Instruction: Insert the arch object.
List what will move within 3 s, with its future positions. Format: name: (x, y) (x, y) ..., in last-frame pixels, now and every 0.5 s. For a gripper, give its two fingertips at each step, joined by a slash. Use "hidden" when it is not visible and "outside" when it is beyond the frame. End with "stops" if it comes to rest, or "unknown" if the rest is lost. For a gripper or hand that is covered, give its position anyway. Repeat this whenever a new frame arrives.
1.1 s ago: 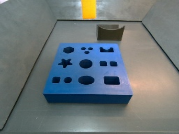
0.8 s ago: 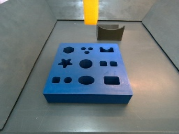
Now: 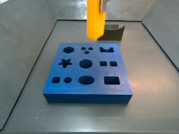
yellow arch block: (96, 18) (100, 28) (99, 33) (103, 33) (108, 36) (108, 40) (107, 43)
gripper: (105, 11)/(93, 8) (106, 24)/(98, 20) (102, 31)/(98, 26) (104, 31)/(103, 26) (110, 37)/(109, 31) (109, 38)/(108, 32) (107, 46)/(107, 41)

